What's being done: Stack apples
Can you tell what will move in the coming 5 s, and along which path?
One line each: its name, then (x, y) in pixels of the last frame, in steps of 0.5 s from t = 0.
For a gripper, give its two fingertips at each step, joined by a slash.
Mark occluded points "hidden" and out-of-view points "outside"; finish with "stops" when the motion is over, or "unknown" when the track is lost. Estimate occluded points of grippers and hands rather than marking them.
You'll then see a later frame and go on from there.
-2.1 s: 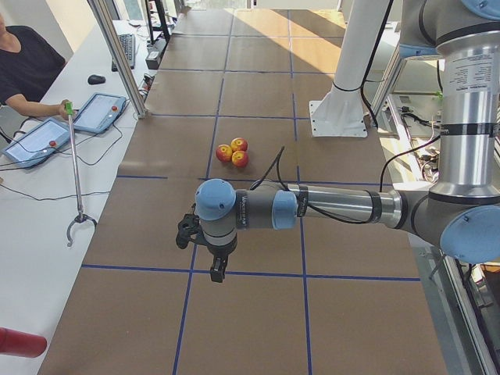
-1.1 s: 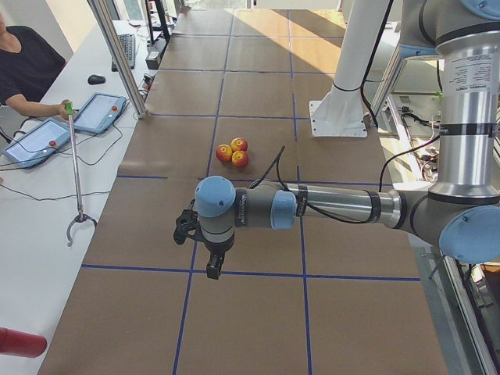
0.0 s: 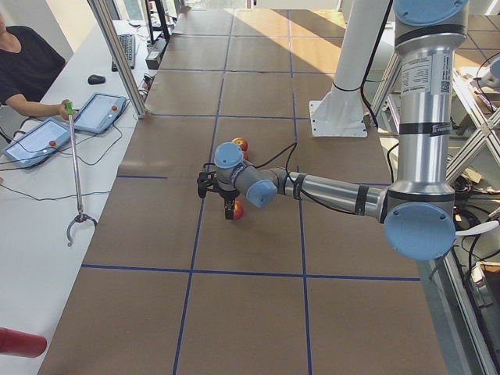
red-yellow apple: (234, 210) (234, 210) (234, 210) (234, 210) (235, 199) (236, 172) (237, 146) stops
robot's left gripper: (230, 217)/(231, 196) (231, 215)/(231, 196) (233, 218)/(233, 199) (231, 221)/(232, 203) (230, 216)/(230, 201) (228, 185)/(227, 170) (234, 153)/(231, 141) (237, 148)/(234, 137) (234, 148)/(231, 137) stops

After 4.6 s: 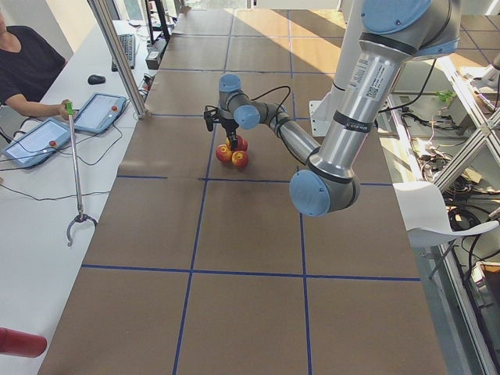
robot's left gripper: (233, 151)/(230, 139) (233, 151)/(229, 140) (233, 151)/(229, 137) (232, 147)/(229, 132) (212, 164)/(214, 146) (205, 226)/(216, 205) (213, 284)/(225, 256) (228, 284)/(235, 255) (231, 287)/(238, 257) (224, 287)/(232, 258) (231, 291)/(238, 261)

